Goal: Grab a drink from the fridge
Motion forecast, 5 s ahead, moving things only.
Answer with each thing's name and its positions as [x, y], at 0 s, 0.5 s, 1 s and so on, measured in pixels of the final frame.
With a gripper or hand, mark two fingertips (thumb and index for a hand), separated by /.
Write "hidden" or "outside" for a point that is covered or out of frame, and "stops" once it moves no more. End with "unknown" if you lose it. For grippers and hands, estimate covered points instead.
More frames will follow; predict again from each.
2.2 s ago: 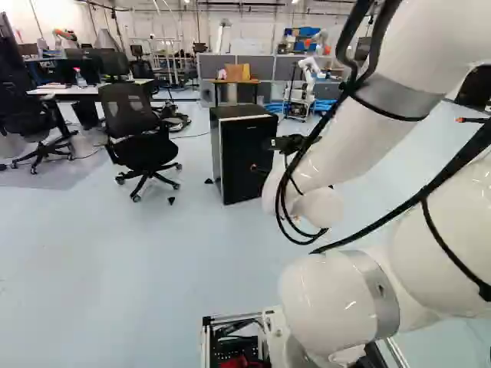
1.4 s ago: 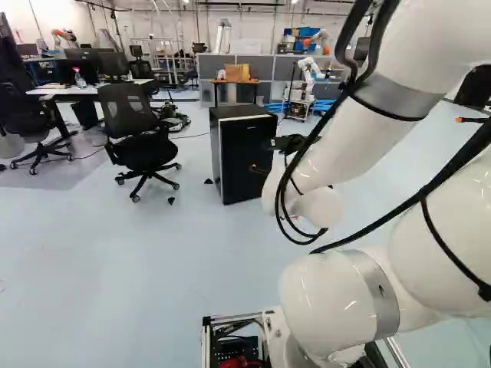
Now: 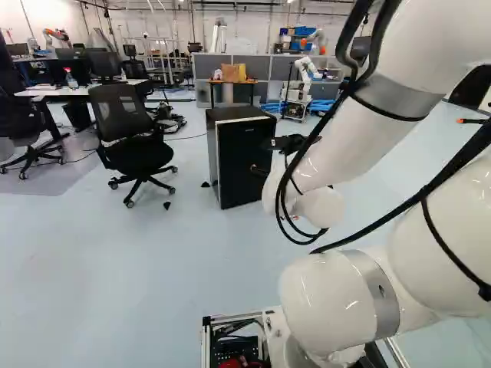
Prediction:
black mini fridge door: [245, 163] [246, 165] [246, 167] [247, 169] [248, 173] [249, 176] [254, 177] [262, 179] [271, 182] [281, 185] [283, 188]

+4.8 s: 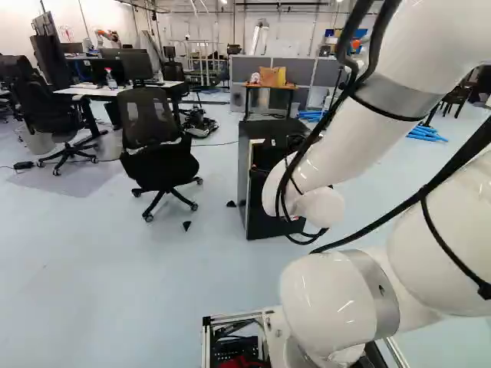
black mini fridge door: [282, 186] [285, 189] [288, 192] [289, 193] stops
robot's right gripper: [254, 168]/[287, 166] [254, 168]/[287, 166] [254, 168]/[287, 166] [254, 168]/[287, 166] [254, 168]/[287, 166] [254, 168]/[287, 166] [251, 168]/[284, 166] [247, 168]/[280, 166] [244, 167]/[277, 166] [241, 165]/[274, 164] [240, 160]/[272, 163]

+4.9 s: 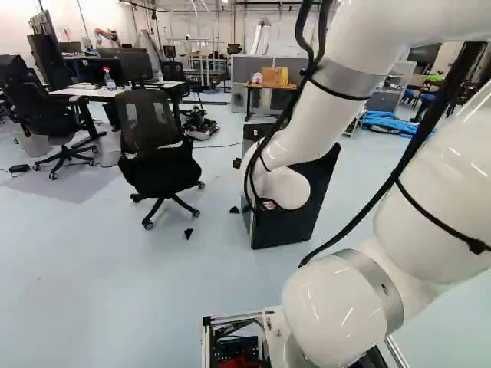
robot's right gripper: [240, 161]/[272, 163] [238, 157]/[270, 162] [239, 157]/[269, 164] [242, 159]/[272, 167] [242, 158]/[271, 166] [243, 157]/[272, 165] [246, 158]/[274, 166] [249, 155]/[276, 165] [250, 155]/[276, 166] stops

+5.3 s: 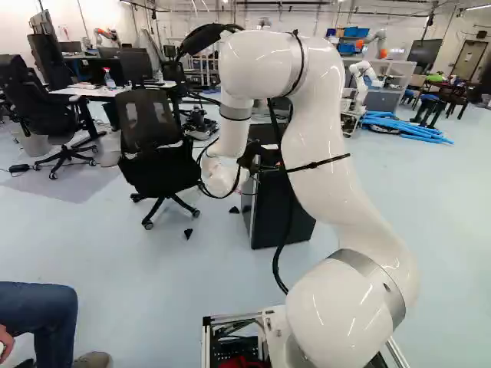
black mini fridge door: [291, 195] [291, 195] [291, 195] [292, 197] [295, 201] [297, 206] [300, 210] [302, 213] [302, 213] [304, 215] [309, 218]
robot's right gripper: [254, 153]/[278, 165] [257, 155]/[280, 167] [260, 154]/[283, 167] [265, 156]/[288, 170] [270, 162]/[294, 176] [275, 170]/[300, 185] [274, 177]/[302, 193] [278, 176]/[305, 193] [286, 175]/[311, 194] [296, 175]/[319, 196] [306, 177]/[327, 200]

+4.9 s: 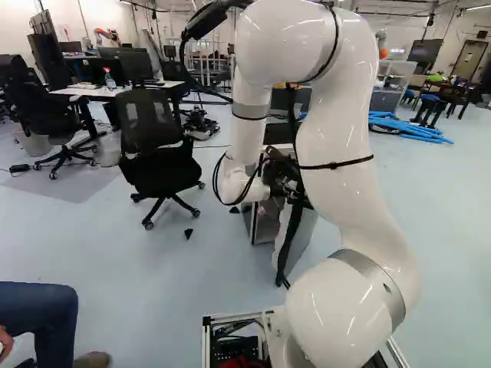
black mini fridge door: [308, 217] [315, 221] [321, 222] [327, 223] [335, 224] [343, 224] [350, 222] [356, 220] [361, 218] stops
robot's right gripper: [303, 176]/[326, 199] [315, 181]/[334, 207] [328, 186]/[342, 215] [340, 190]/[348, 220] [351, 189]/[355, 218] [363, 187]/[362, 216] [375, 187]/[370, 215] [385, 188]/[376, 215] [395, 189]/[383, 215] [403, 189]/[389, 215] [402, 187]/[393, 214]

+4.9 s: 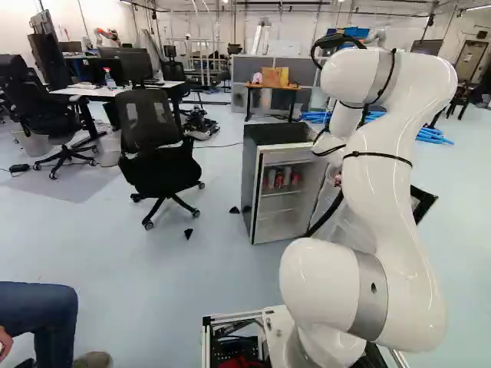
human hand: [8, 340]/[2, 360] [8, 340]/[2, 360] [8, 340]/[2, 361] [8, 340]/[2, 361] [8, 339]/[4, 358] [7, 341]/[15, 353] [6, 344]/[26, 349] [6, 351]/[35, 351] [8, 365]/[41, 365] outside outside
robot's right gripper: [403, 188]/[392, 215] [393, 181]/[396, 210] [377, 174]/[392, 202] [363, 171]/[386, 196] [352, 170]/[380, 191] [340, 172]/[371, 190] [326, 183]/[359, 197] [308, 189]/[339, 199] [292, 195]/[321, 200] [278, 201]/[305, 201] [276, 196]/[302, 197]

